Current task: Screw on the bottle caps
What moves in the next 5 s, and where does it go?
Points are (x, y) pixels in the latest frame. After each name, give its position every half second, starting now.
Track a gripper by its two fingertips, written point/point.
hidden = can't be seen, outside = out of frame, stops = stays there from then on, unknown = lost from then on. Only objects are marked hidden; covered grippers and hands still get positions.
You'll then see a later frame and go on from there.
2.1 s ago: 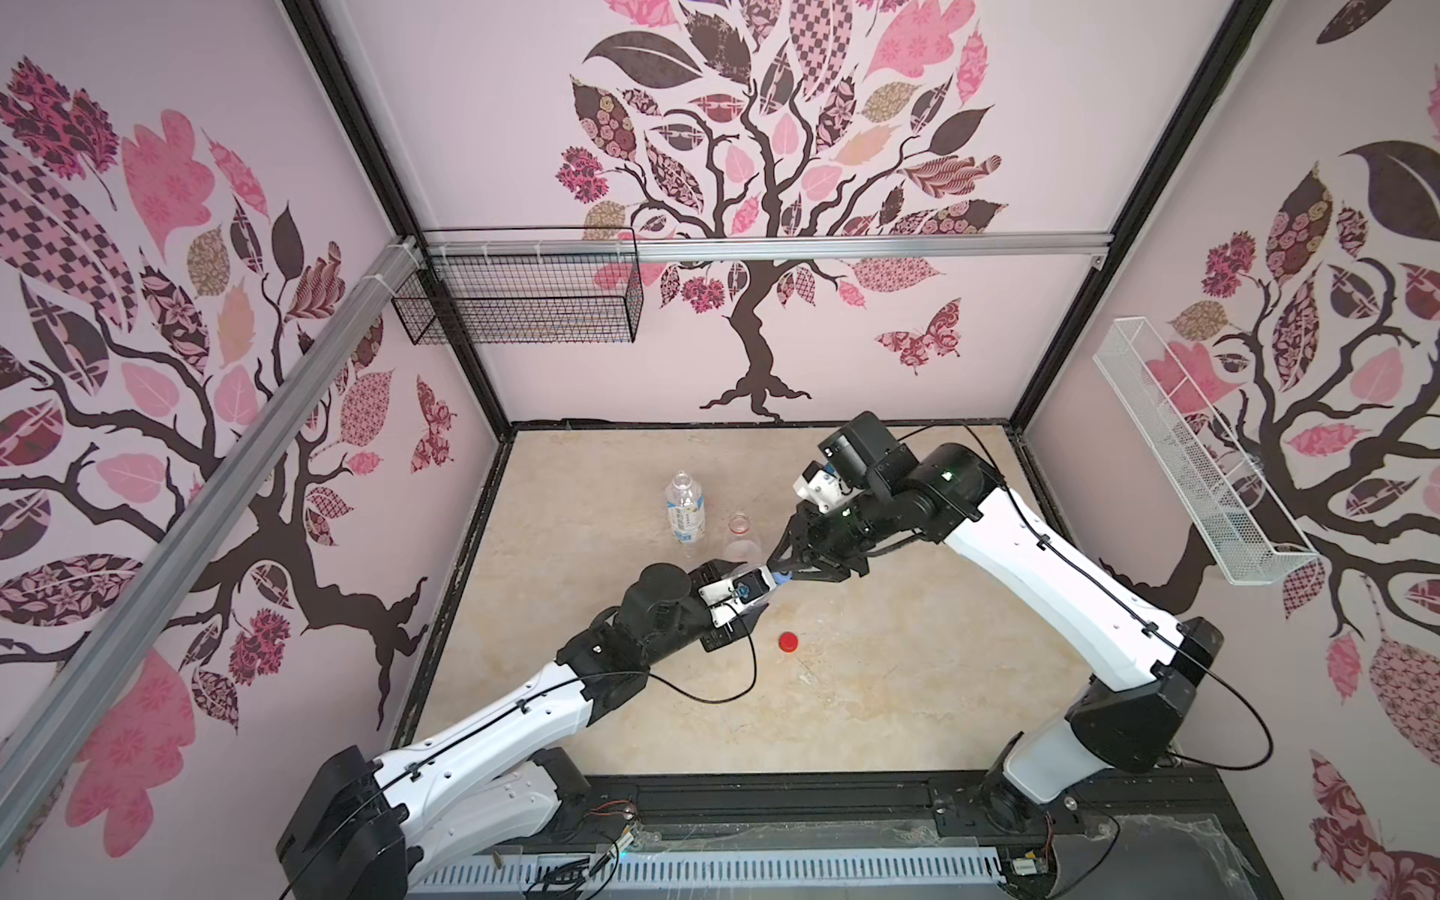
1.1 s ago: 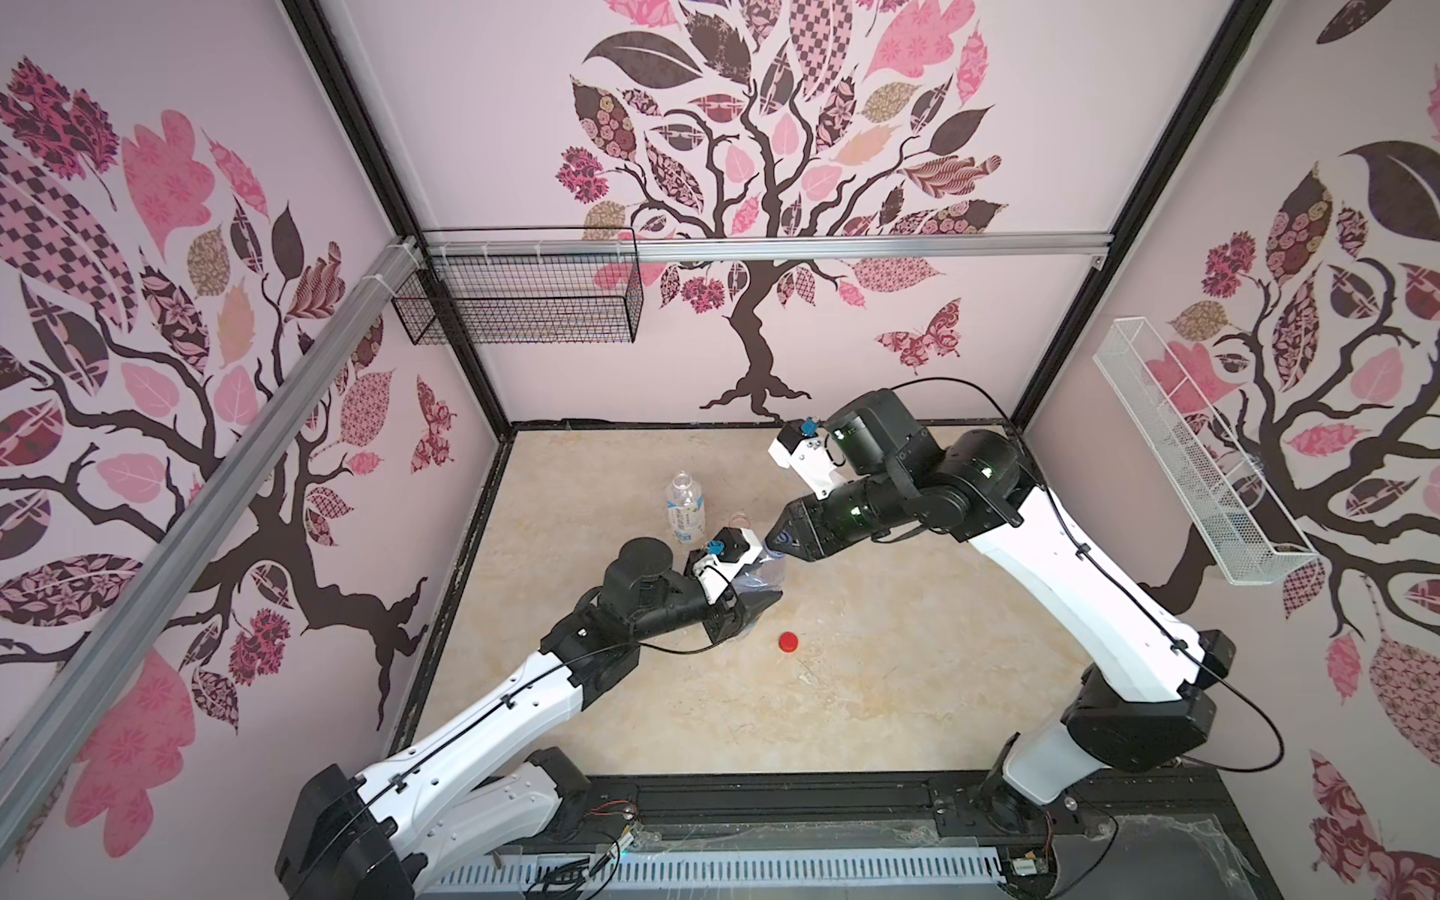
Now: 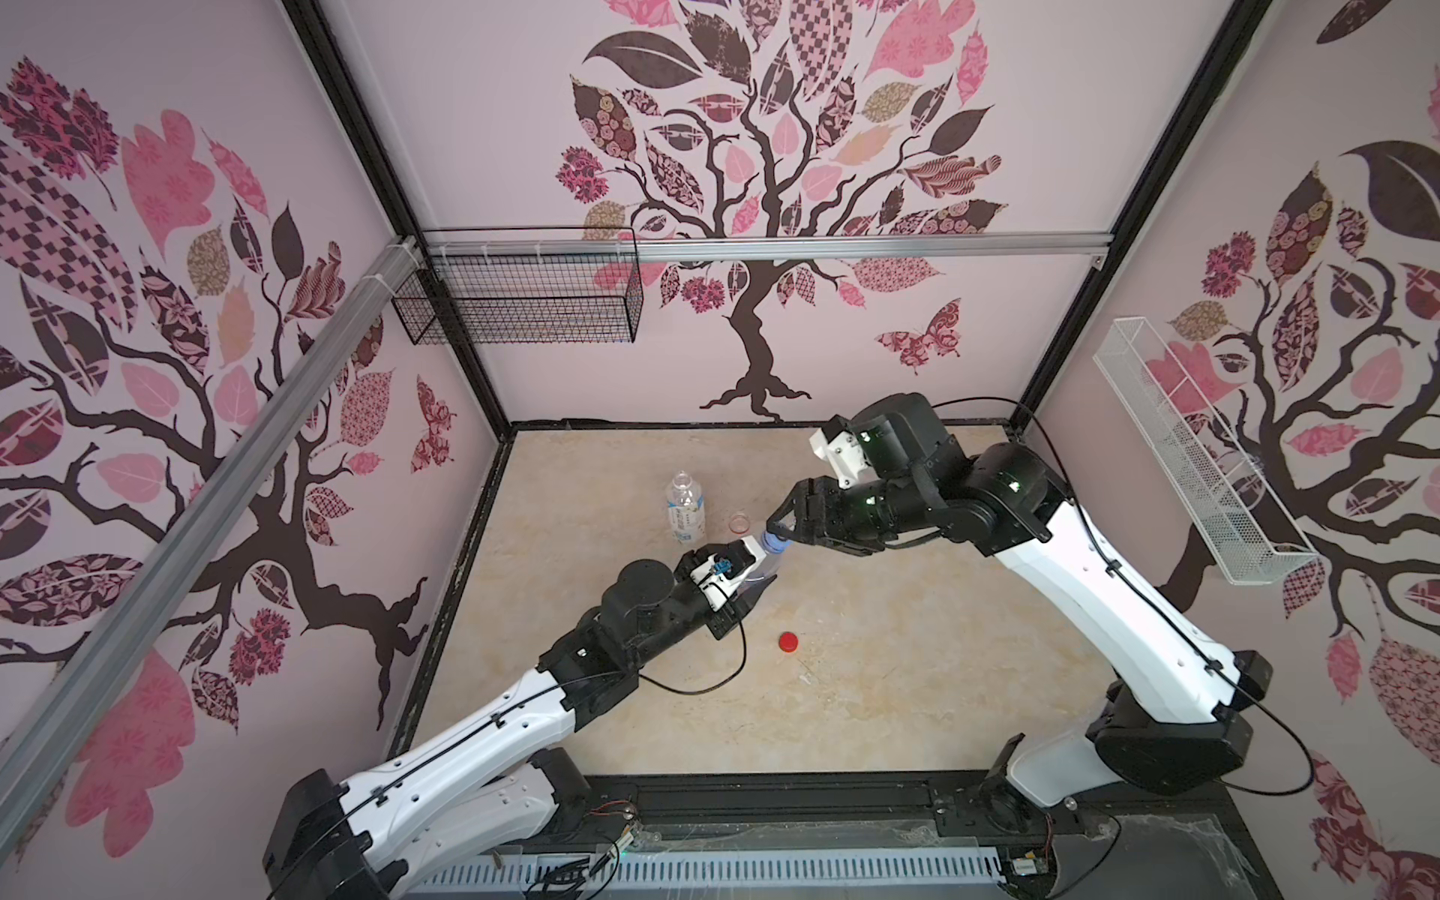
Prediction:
clear bottle with blue label: (742, 578) (738, 587) (749, 605) (749, 607) (749, 607) (738, 596) (729, 587) (731, 589) (747, 607) stops
blue bottle cap: (774, 542) (765, 556) (785, 576) (785, 583) (785, 583) (770, 569) (765, 558) (770, 560) (788, 587) stops
robot's left gripper: (752, 546)/(774, 575) (745, 574)/(760, 606) (765, 589)/(771, 626) (765, 592)/(771, 630) (766, 595)/(771, 633) (749, 577)/(761, 612) (739, 555)/(755, 585) (741, 560)/(757, 596) (759, 588)/(765, 628) stops
robot's right gripper: (771, 522)/(806, 531) (811, 564)/(835, 525) (806, 602)/(798, 545) (795, 608)/(783, 561) (790, 597)/(784, 571) (770, 580)/(775, 562) (764, 545)/(779, 547) (777, 534)/(813, 513) (812, 602)/(803, 536) (799, 617)/(783, 575) (788, 605)/(782, 583)

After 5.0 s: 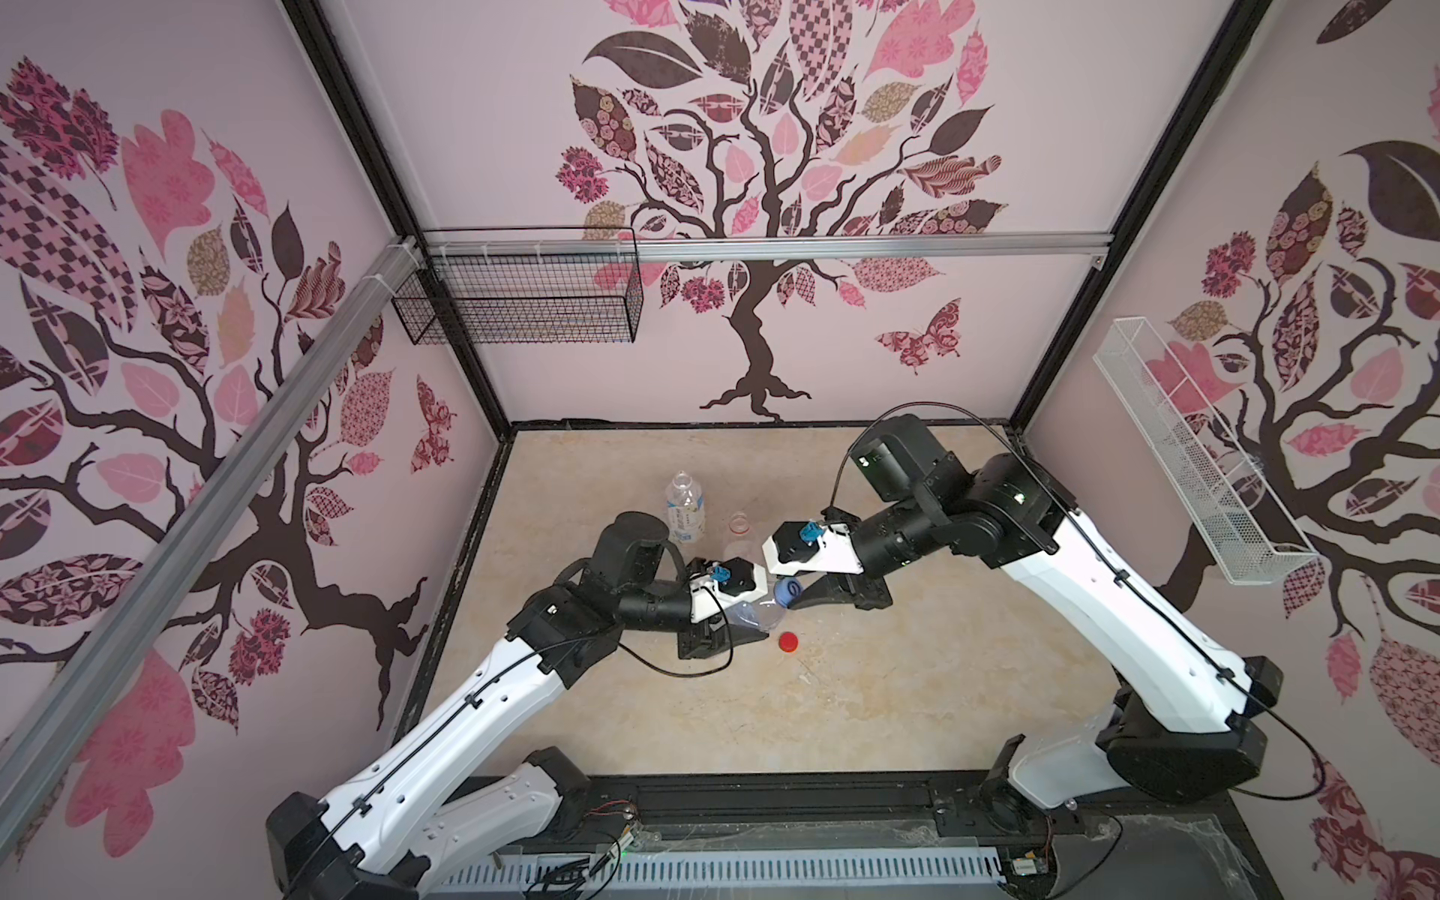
clear bottle with blue label: (749, 610) (720, 578) (718, 572) (734, 589) (741, 597) (740, 596) (730, 585) (722, 577) (745, 566) (861, 518) (891, 516)
blue bottle cap: (788, 592) (763, 556) (765, 543) (781, 567) (788, 581) (786, 581) (776, 562) (767, 545) (787, 532) (898, 490) hidden
robot's left gripper: (761, 593)/(766, 632) (737, 547)/(753, 581) (726, 536)/(745, 572) (749, 562)/(759, 603) (756, 576)/(762, 619) (753, 578)/(759, 619) (740, 551)/(754, 591) (741, 542)/(758, 581) (738, 537)/(765, 596) (701, 519)/(744, 578) (649, 530)/(703, 551)
robot's right gripper: (788, 605)/(782, 583) (760, 546)/(773, 541) (758, 526)/(778, 530) (810, 589)/(815, 526) (801, 608)/(788, 565) (785, 593)/(780, 570) (767, 557)/(774, 543) (754, 568)/(774, 540) (754, 555)/(765, 541) (882, 491)/(899, 481) (893, 487)/(911, 485)

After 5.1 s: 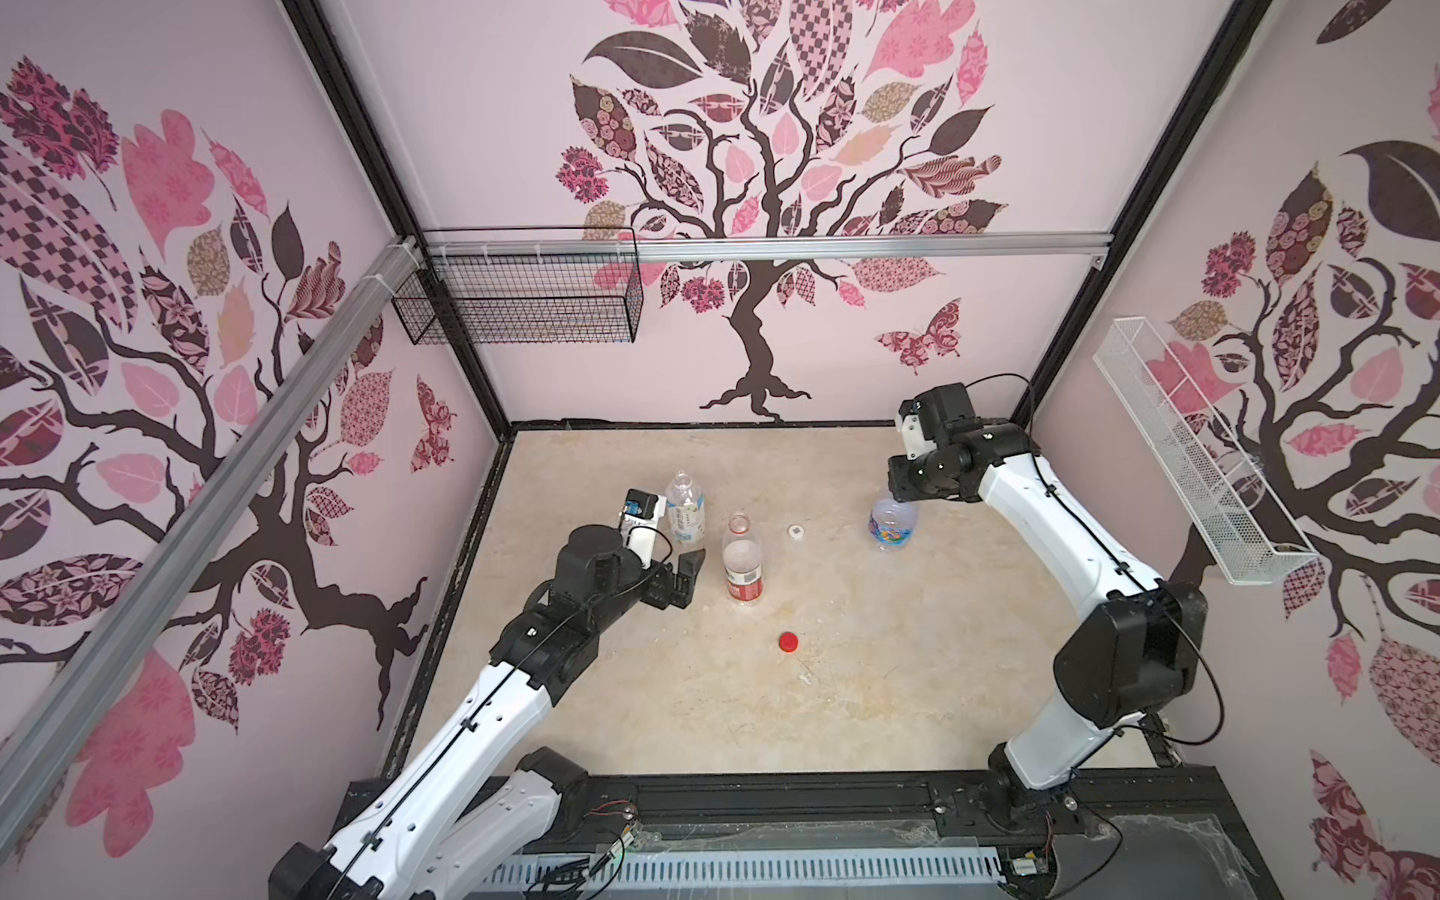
clear bottle with red label: (742, 562) (742, 562) (742, 562) (742, 562) (742, 562) (742, 562) (743, 560) (726, 547) (670, 522) (664, 558) (666, 560)
robot's left gripper: (647, 533)/(702, 552) (642, 528)/(698, 546) (643, 528)/(699, 547) (652, 539)/(705, 562) (688, 560)/(732, 589) (718, 545)/(753, 575) (729, 531)/(756, 554) (717, 519)/(741, 541) (656, 500)/(689, 521) (652, 534)/(684, 555) (653, 536)/(685, 558)
robot's right gripper: (891, 485)/(908, 483) (880, 494)/(902, 492) (876, 500)/(911, 496) (889, 481)/(937, 475) (864, 498)/(916, 477) (861, 512)/(909, 487) (859, 524)/(904, 496) (841, 557)/(878, 525) (792, 644)/(819, 620) (778, 643)/(799, 627) (781, 645)/(797, 633)

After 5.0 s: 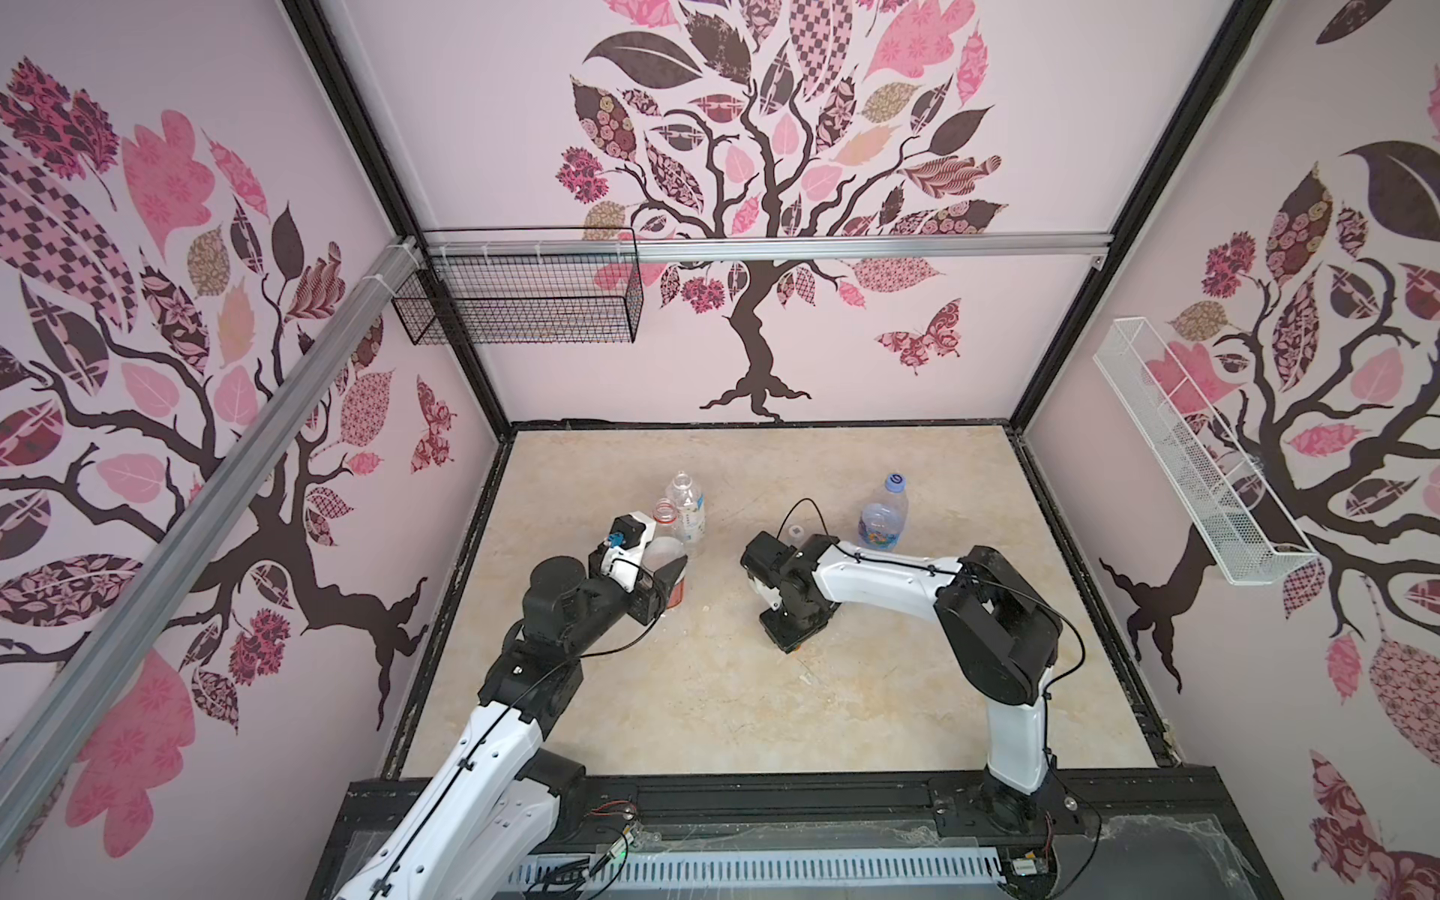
clear bottle with red label: (666, 560) (677, 570) (705, 594) (715, 597) stops
red bottle cap: hidden hidden (796, 556) (773, 574) (762, 573) (756, 576) (754, 580) (758, 576) (769, 583) (774, 572) (779, 558)
robot's left gripper: (653, 536)/(685, 558) (664, 544)/(693, 569) (719, 577)/(730, 612) (726, 576)/(737, 611) (727, 578)/(737, 612) (727, 579)/(737, 612) (721, 584)/(731, 617) (722, 588)/(732, 622) (724, 588)/(734, 622) (730, 582)/(741, 614) (732, 578)/(742, 610)
robot's right gripper: (781, 645)/(797, 633) (787, 643)/(800, 633) (782, 558)/(794, 546) (758, 582)/(771, 569) (754, 573)/(768, 560) (746, 580)/(760, 567) (747, 580)/(761, 568) (748, 582)/(761, 571) (757, 586)/(771, 576) (761, 574)/(774, 567) (766, 564)/(778, 556)

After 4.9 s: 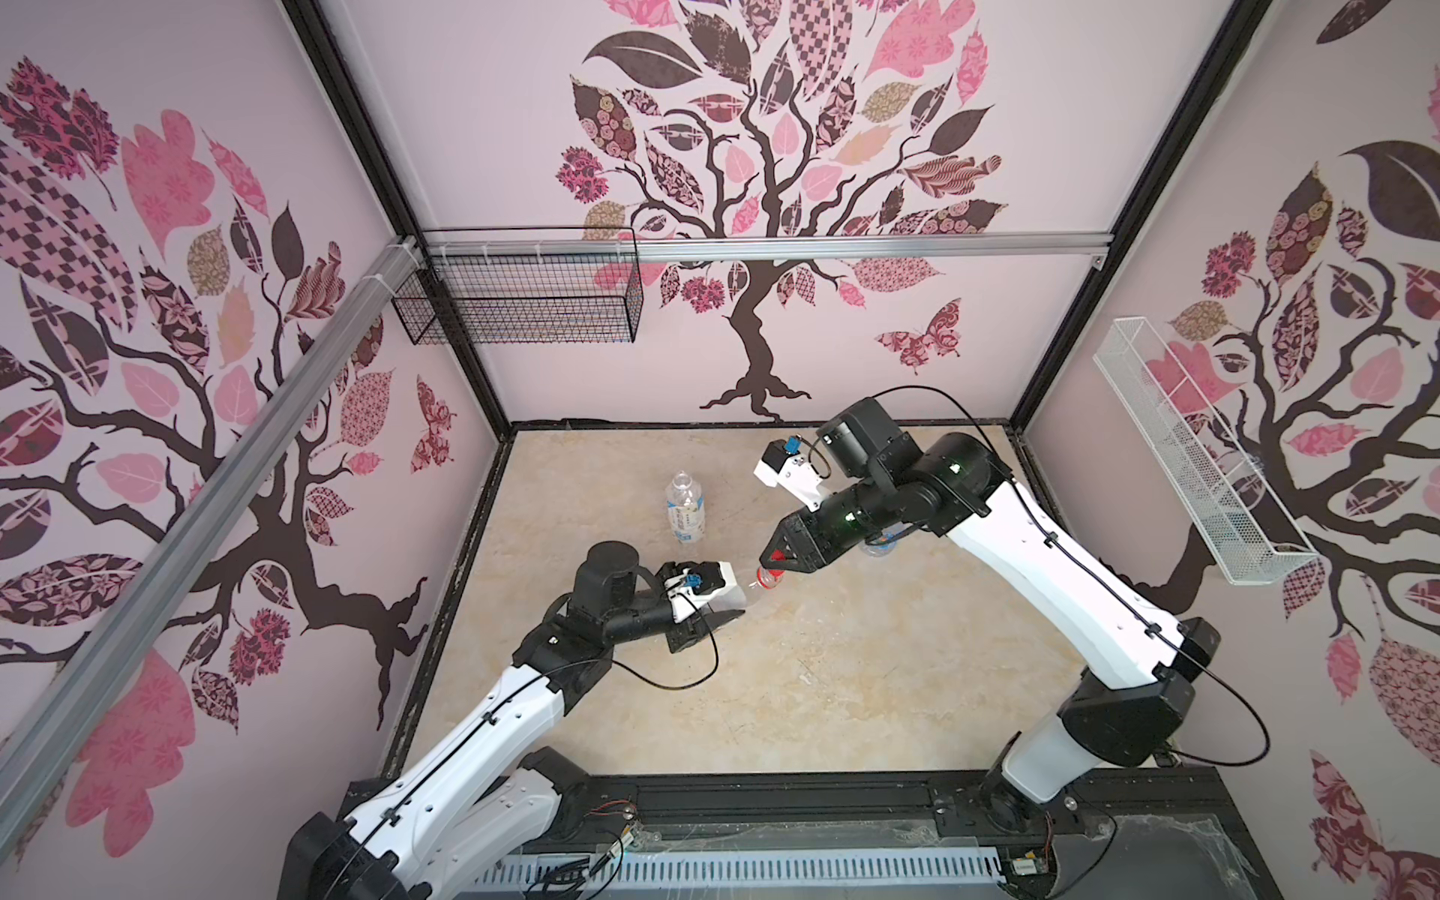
robot's right gripper: (763, 562)/(776, 554) (769, 573)/(782, 565) (764, 579)/(777, 570) (763, 584)/(775, 574) (762, 583)/(775, 575) (766, 572)/(781, 568) (786, 553)/(799, 545) stops

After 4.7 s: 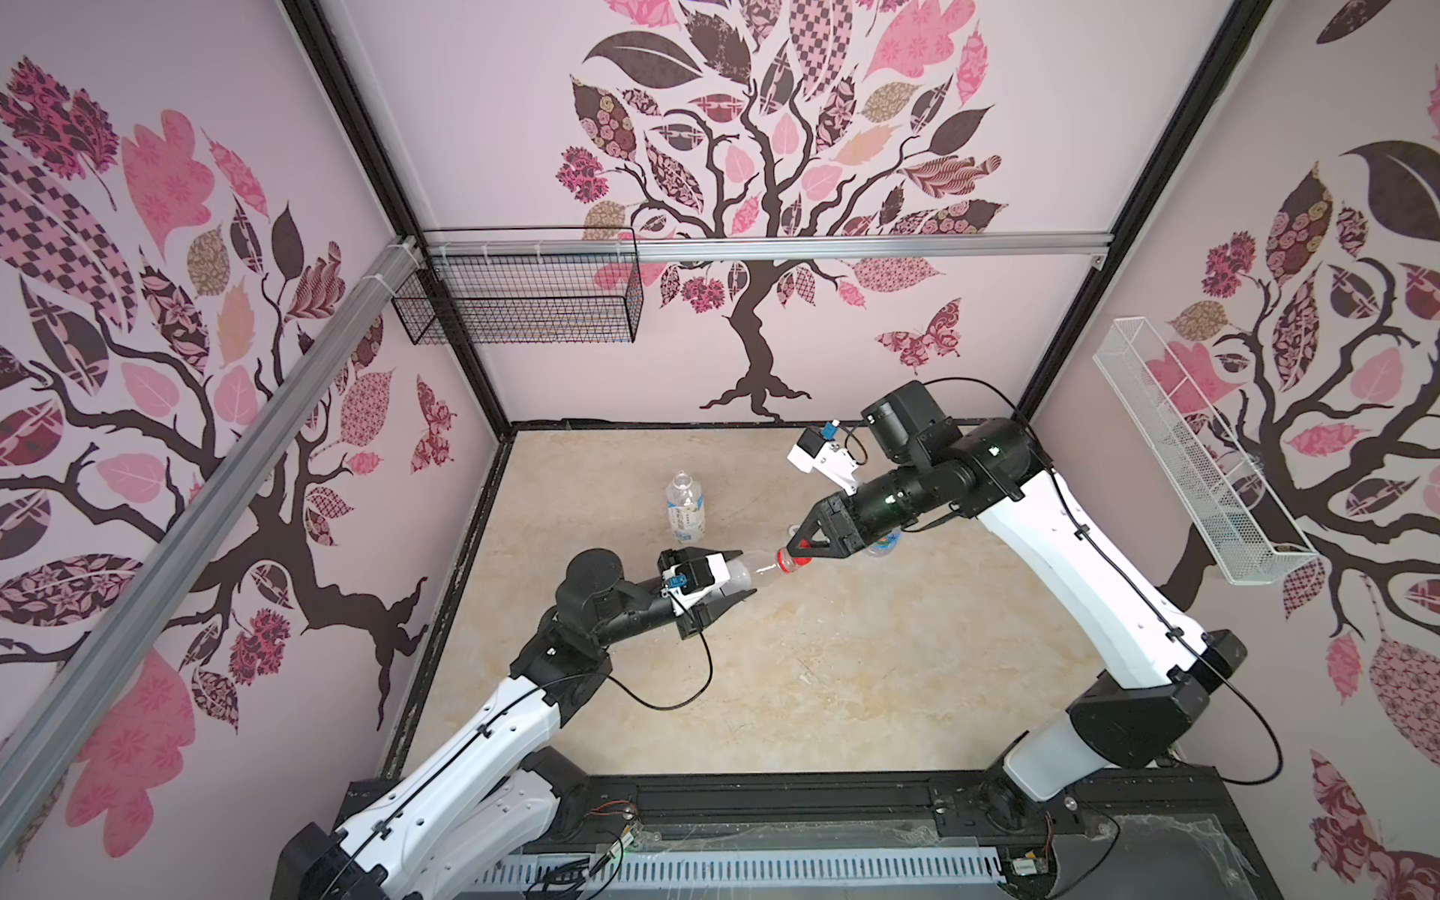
red bottle cap: (796, 553) (794, 558) (794, 560) (787, 559) (780, 558) (783, 562) (785, 568) (792, 578) (788, 580) stops
robot's left gripper: (742, 555)/(755, 589) (743, 554)/(756, 588) (743, 555)/(755, 589) (739, 552)/(751, 586) (746, 543)/(759, 583) (726, 555)/(743, 621) (738, 554)/(749, 599) (733, 553)/(741, 583) (737, 571)/(743, 600) (740, 580)/(745, 612) (746, 589)/(748, 621)
robot's right gripper: (789, 552)/(801, 546) (787, 558)/(798, 552) (784, 561)/(797, 554) (773, 554)/(788, 557) (768, 547)/(783, 558) (776, 553)/(791, 561) (780, 558)/(795, 566) (776, 549)/(791, 564) (798, 507)/(825, 531) (839, 616)/(834, 552) (815, 617)/(798, 570)

